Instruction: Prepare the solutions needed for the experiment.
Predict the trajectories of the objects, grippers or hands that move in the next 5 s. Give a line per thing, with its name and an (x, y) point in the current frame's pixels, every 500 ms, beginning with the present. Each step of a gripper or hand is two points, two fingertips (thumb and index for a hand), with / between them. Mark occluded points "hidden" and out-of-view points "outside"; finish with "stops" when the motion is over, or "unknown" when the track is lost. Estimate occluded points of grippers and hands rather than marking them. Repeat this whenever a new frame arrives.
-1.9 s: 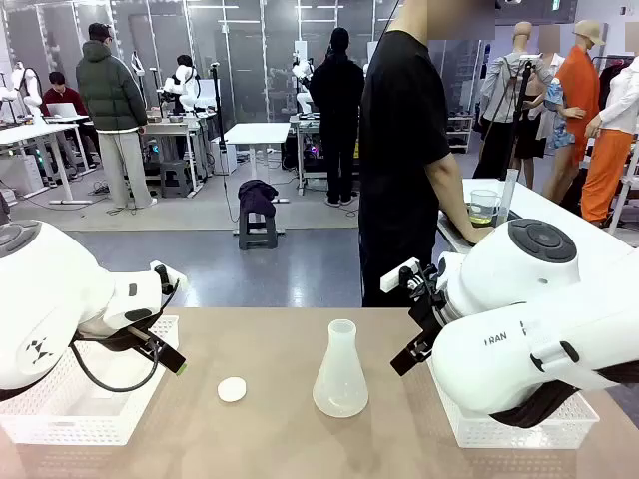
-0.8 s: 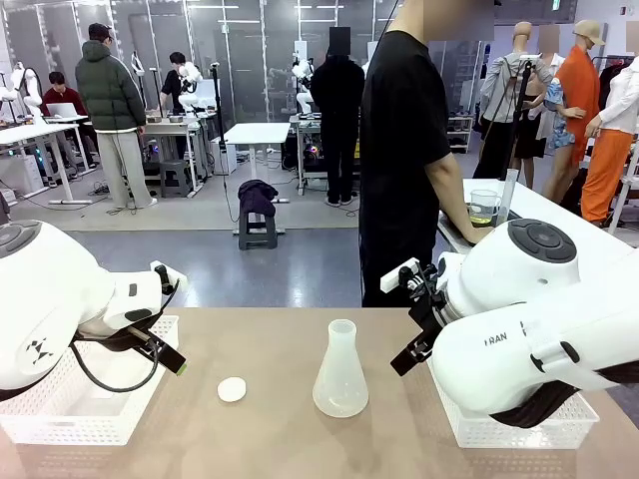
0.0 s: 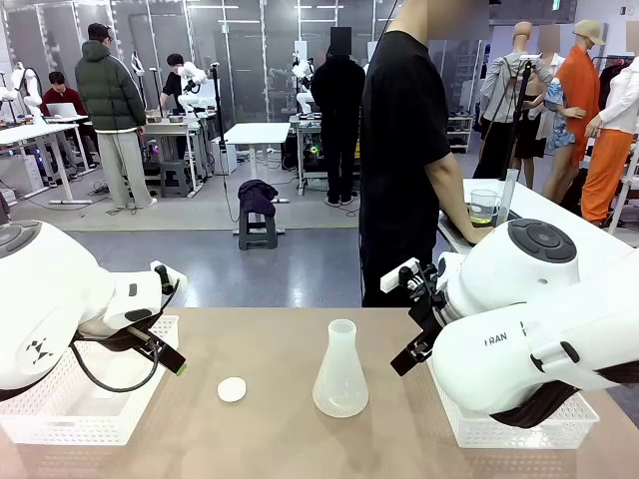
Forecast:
plastic graduated cylinder: (506, 201) (506, 201) (506, 201) (506, 201) (506, 201) (506, 201) (505, 201) (479, 193) (430, 194) (353, 195) (280, 202)
clear plastic beaker with handle: (483, 207) (483, 207) (483, 207) (483, 207) (483, 207) (483, 207) (483, 207) (483, 207) (474, 201) (406, 205) (334, 212)
hand on the left: (496, 231)/(504, 238) (496, 231)/(504, 238) (494, 231)/(502, 238) (499, 223)/(506, 232) (504, 216)/(510, 225) (505, 216)/(510, 224) (502, 217)/(507, 226) (478, 206)/(483, 214) (430, 204)/(434, 213) (355, 210)/(357, 220) (284, 213)/(282, 224)
hand on the right: outside outside outside outside (471, 202)/(482, 205) (471, 202)/(482, 205) (471, 201)/(484, 205) (470, 198)/(486, 203) (461, 198)/(481, 203) (398, 197)/(421, 213) (326, 205)/(345, 220)
robot's left gripper: (179, 370)/(147, 348) (180, 370)/(148, 348) (186, 345)/(155, 332) (140, 305)/(125, 319) (110, 280)/(113, 317) (126, 283)/(128, 319) (119, 284)/(120, 320) stops
robot's right gripper: (433, 344)/(400, 370) (433, 344)/(400, 369) (433, 324)/(396, 343) (459, 323)/(426, 322) (494, 322)/(461, 311) (497, 288)/(471, 312) (497, 271)/(482, 308) (498, 271)/(483, 308) (540, 288)/(545, 325) (516, 300)/(526, 328) (503, 320)/(512, 347)

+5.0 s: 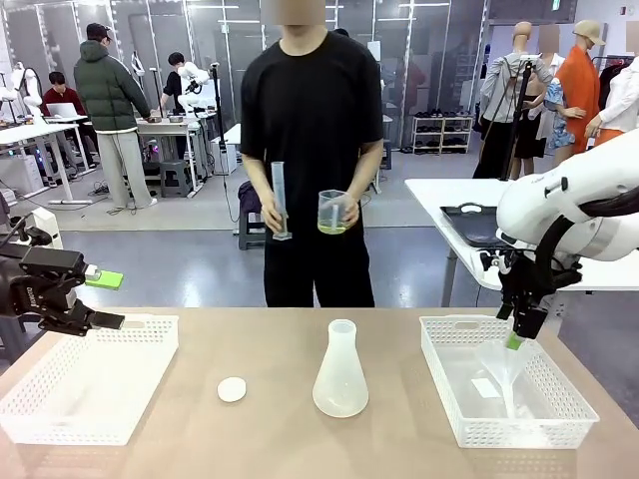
translucent plastic funnel: (505, 368) (503, 364) (501, 360) (499, 344) (497, 312) (498, 287) (502, 267) (505, 247) (446, 229) (368, 222) (341, 233)
plastic graduated cylinder: (280, 202) (274, 215) (269, 228) (263, 240) (255, 250) (250, 255) (245, 259) (240, 262) (238, 263) (239, 265) (241, 268)
clear plastic beaker with handle: (334, 212) (331, 227) (328, 241) (327, 254) (329, 262) (330, 265) (328, 265) (327, 265) (323, 270) (319, 275) (320, 276)
hand on the left: (284, 213)/(282, 224) (280, 228)/(275, 241) (276, 244)/(269, 259) (271, 257)/(263, 272) (264, 264)/(256, 278) (260, 269)/(252, 282) (256, 272)/(249, 284) (253, 275)/(246, 286) stops
hand on the right: (326, 205)/(345, 220) (330, 221)/(343, 236) (334, 238)/(341, 253) (332, 250)/(341, 264) (322, 255)/(344, 269) (318, 255)/(345, 271) (318, 253)/(345, 271) (318, 250)/(345, 271) (315, 254)/(339, 276) (311, 259)/(335, 282) (311, 260)/(336, 284)
robot's right gripper: (503, 320)/(512, 347) (504, 342)/(513, 364) (503, 350)/(507, 360) (504, 355)/(505, 357) (509, 335)/(510, 337) (504, 272)/(504, 274) (517, 249)/(517, 251) (516, 249)/(517, 252) (460, 237)/(461, 240) (366, 231)/(368, 234) (353, 244)/(355, 247)

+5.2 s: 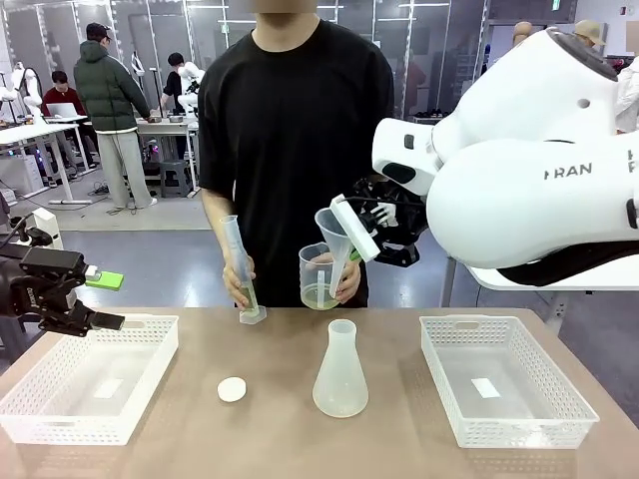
translucent plastic funnel: (339, 239) (348, 254) (352, 273) (350, 288) (347, 303) (346, 309) (345, 314) stops
plastic graduated cylinder: (241, 270) (244, 270) (245, 271) (245, 272) (245, 272) (247, 272) (248, 272) (252, 273) (258, 274) (260, 275) (267, 273)
clear plastic beaker with handle: (321, 276) (323, 274) (326, 273) (326, 274) (327, 275) (329, 275) (332, 275) (339, 273) (349, 270) (357, 270) (388, 267)
hand on the left: (253, 273)/(245, 290) (255, 272)/(247, 290) (257, 272)/(249, 289) (257, 273)/(249, 290) (257, 273)/(249, 290) (258, 274)/(250, 290) (259, 274)/(251, 290) (263, 274)/(256, 291) (268, 276)/(262, 291) (269, 278)/(264, 293) (271, 272)/(267, 291)
hand on the right: (312, 260)/(337, 285) (313, 258)/(339, 282) (315, 258)/(342, 282) (315, 259)/(343, 282) (316, 260)/(345, 282) (318, 260)/(347, 282) (321, 260)/(350, 281) (326, 257)/(358, 278) (336, 254)/(369, 274) (343, 254)/(379, 275) (369, 255)/(415, 268)
robot's right gripper: (352, 250)/(354, 253) (363, 268)/(365, 271) (363, 286)/(365, 289) (360, 298)/(362, 301) (357, 312)/(358, 315) (349, 306)/(363, 328) (348, 299)/(367, 329) (348, 299)/(367, 329) (345, 293)/(365, 323) (365, 256)/(388, 290) (456, 283)/(469, 319)

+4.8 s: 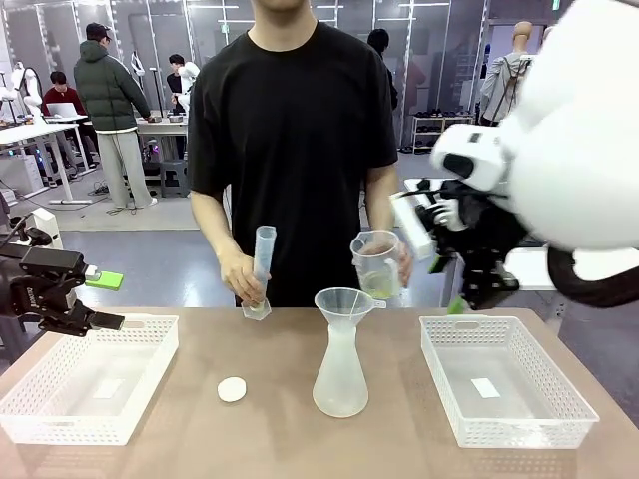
plastic graduated cylinder: (261, 273) (278, 272) (277, 276) (276, 276) (276, 273) (275, 271) (275, 266) (277, 260) (279, 256) (282, 252) (288, 263)
clear plastic beaker with handle: (377, 265) (404, 269) (406, 273) (403, 271) (398, 271) (395, 270) (394, 268) (391, 265) (388, 264) (384, 266) (392, 265)
hand on the left: (269, 276)/(263, 292) (274, 264)/(273, 289) (272, 265)/(271, 292) (270, 264)/(266, 290) (270, 260)/(263, 285) (271, 256)/(263, 281) (272, 251)/(263, 276) (273, 244)/(264, 269) (276, 240)/(265, 263) (279, 237)/(268, 260) (284, 250)/(277, 276)
hand on the right: (361, 251)/(402, 271) (380, 260)/(434, 263) (382, 269)/(435, 260) (383, 279)/(421, 251) (379, 280)/(410, 247) (376, 278)/(404, 244) (374, 275)/(401, 241) (371, 272)/(395, 239) (365, 263)/(388, 238) (355, 247)/(380, 239) (370, 273)/(408, 245)
robot's right gripper: (430, 271)/(449, 308) (462, 288)/(472, 324) (457, 289)/(467, 324) (508, 348)/(503, 360) (500, 347)/(494, 317) (470, 289)/(469, 249) stops

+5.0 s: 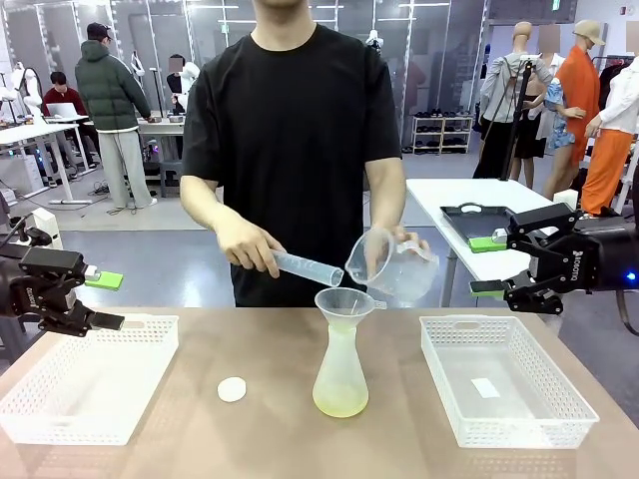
plastic graduated cylinder: (288, 263) (264, 257) (241, 262) (243, 262) (260, 259) (333, 237) (431, 285) (449, 309) stops
clear plastic beaker with handle: (392, 265) (366, 258) (360, 257) (360, 255) (377, 253) (442, 259) (490, 310) (496, 337) stops
hand on the left: (284, 250)/(277, 276) (272, 260)/(269, 284) (251, 264)/(247, 288) (253, 264)/(250, 288) (269, 261)/(268, 284) (341, 242)/(343, 264) (429, 281)/(428, 300) (454, 311)/(452, 330) (339, 289)/(333, 300) (250, 295)/(241, 308) (220, 305)/(212, 321)
hand on the right: (370, 273)/(408, 245) (342, 251)/(387, 263) (336, 251)/(380, 262) (336, 249)/(379, 259) (353, 250)/(394, 254) (419, 243)/(461, 244) (462, 299)/(520, 289) (470, 323)/(530, 320) (417, 306)/(440, 310) (379, 294)/(387, 304) (364, 290)/(371, 302)
robot's right gripper: (471, 288)/(471, 247) (471, 288)/(471, 247) (471, 288)/(471, 247) (461, 278)/(451, 247) (407, 263)/(383, 250) (396, 269)/(370, 266) (396, 267)/(369, 264) (389, 270)/(365, 269) (377, 284)/(354, 283) (372, 299)/(351, 298) (364, 304)/(349, 303)

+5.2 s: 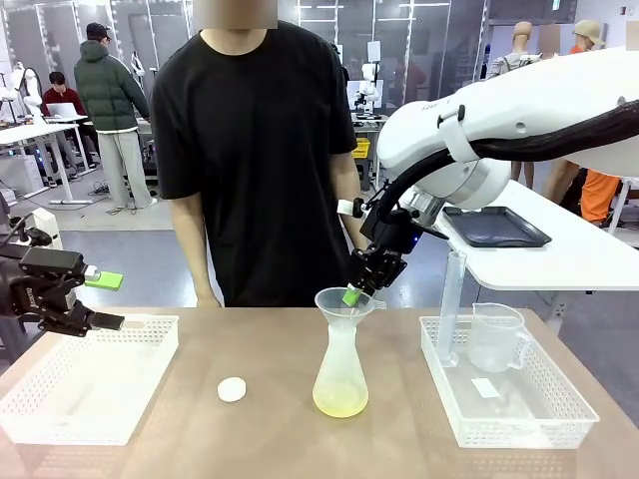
translucent plastic funnel: (344, 315) (342, 314) (342, 298) (341, 281) (340, 264) (391, 274) (441, 284) (491, 293) (510, 328) (496, 357) (487, 366)
translucent conical flask: (340, 375) (340, 375) (340, 375) (340, 375) (340, 375) (340, 375) (340, 375) (340, 375) (338, 371) (327, 346) (327, 320)
hand on the left: (220, 304)/(212, 320) (225, 305)/(218, 321) (229, 305)/(222, 321) (234, 305)/(227, 321) (239, 304)/(232, 321) (270, 304)/(261, 327) (301, 304)/(290, 333) (332, 304)/(319, 338) (337, 313)/(342, 347) (321, 290)/(329, 318) (313, 266)/(329, 290)
hand on the right: (362, 289)/(368, 302) (363, 290)/(369, 303) (366, 295)/(373, 306) (369, 300)/(377, 308) (371, 304)/(381, 310) (373, 303)/(382, 310) (375, 301)/(382, 309) (377, 299)/(382, 308) (378, 296)/(381, 304) stops
robot's right gripper: (361, 304)/(350, 303) (356, 301)/(354, 301) (355, 298)/(354, 298) (355, 282)/(353, 282) (352, 252)/(351, 252) (387, 224)/(385, 224) (455, 241)/(454, 241) (513, 283)/(512, 282) (541, 319)/(539, 318) (514, 347)/(512, 346) (517, 354)/(503, 349)

